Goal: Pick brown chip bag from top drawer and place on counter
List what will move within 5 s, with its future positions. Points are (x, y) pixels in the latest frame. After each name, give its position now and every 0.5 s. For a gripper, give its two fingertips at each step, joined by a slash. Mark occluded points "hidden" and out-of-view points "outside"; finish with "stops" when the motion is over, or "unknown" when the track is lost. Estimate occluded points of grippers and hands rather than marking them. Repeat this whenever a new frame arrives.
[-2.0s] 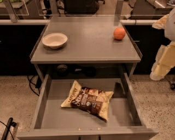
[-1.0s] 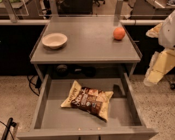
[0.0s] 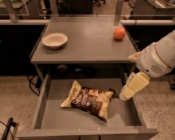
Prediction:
robot gripper: (122, 98)/(129, 58) (122, 99)/(129, 60) (118, 109)/(127, 74) (112, 116)/(123, 85) (104, 119)/(116, 91) (95, 116)/(108, 86) (92, 113)/(104, 83) (91, 113)/(104, 83) (89, 113)/(102, 84) (88, 113)/(101, 87) (89, 112)/(100, 91)

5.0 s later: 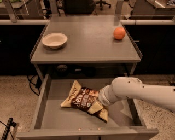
brown chip bag: (88, 101) (87, 99) (86, 98) (86, 97) (86, 94) (86, 85) (87, 80) (90, 70) (92, 57) (91, 52) (91, 51)
robot gripper: (89, 112)/(100, 91) (91, 107)/(97, 95) (92, 105)/(97, 96) (92, 103)/(97, 94) (91, 99)/(96, 90) (92, 90)/(98, 80) (94, 83)/(100, 72) (97, 73)/(103, 61) (99, 59)/(104, 47) (98, 54)/(104, 41) (98, 54)/(104, 42)

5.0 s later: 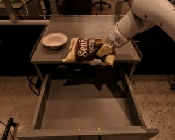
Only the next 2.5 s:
brown chip bag: (91, 51) (89, 46) (91, 43) (94, 40) stops
robot gripper: (98, 54)/(104, 42) (96, 49)/(103, 38) (98, 46)/(104, 35) (99, 44)/(106, 34) (99, 46)/(106, 33) (99, 49)/(107, 32)

